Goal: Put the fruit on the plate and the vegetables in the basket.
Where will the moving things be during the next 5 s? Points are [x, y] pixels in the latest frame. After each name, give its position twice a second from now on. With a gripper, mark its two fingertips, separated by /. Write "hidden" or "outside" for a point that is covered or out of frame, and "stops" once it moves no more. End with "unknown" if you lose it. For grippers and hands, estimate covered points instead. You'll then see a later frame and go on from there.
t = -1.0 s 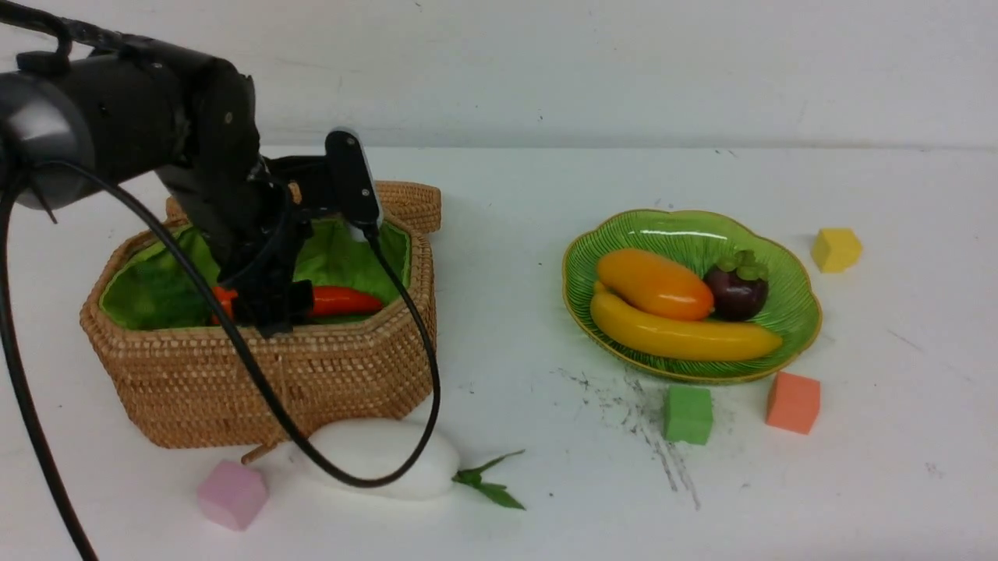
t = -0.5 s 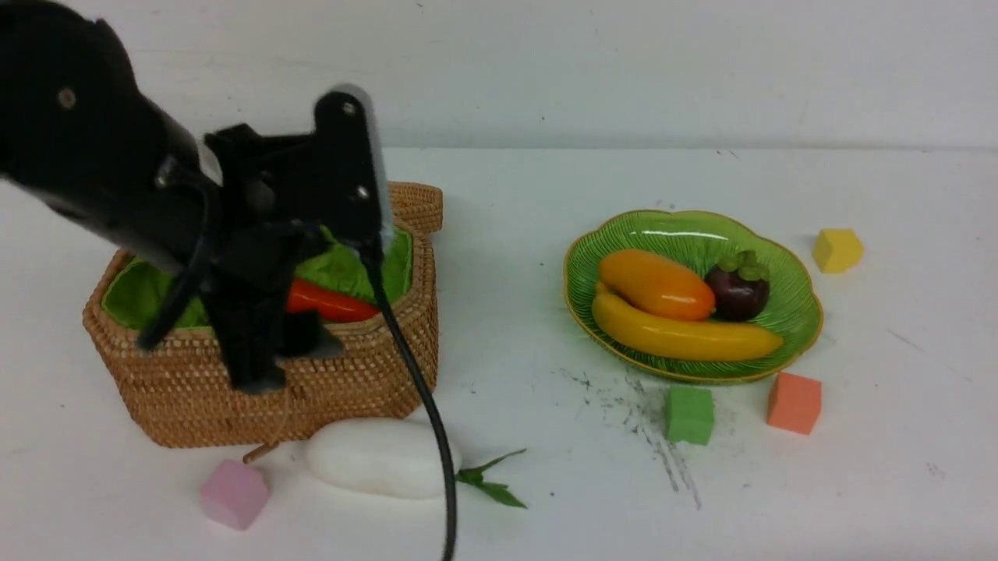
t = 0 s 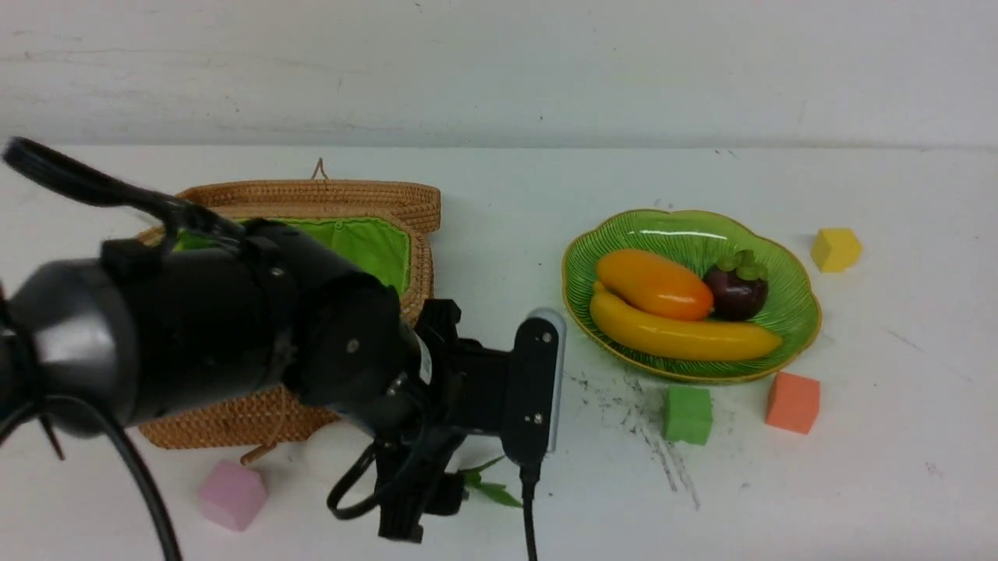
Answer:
white radish with green leaves: [387, 460] [387, 460] [387, 460] [383, 467] [378, 440] [342, 306] [262, 273] [246, 314] [243, 323] stops
robot's left gripper: [473, 410]/[458, 492] [419, 401]/[404, 477] [419, 435]/[405, 507] [422, 453]/[410, 519] [426, 446]/[417, 515] [320, 214]/[328, 289] [300, 240]/[312, 304] [267, 260]/[292, 326] [50, 288]/[50, 288] outside outside

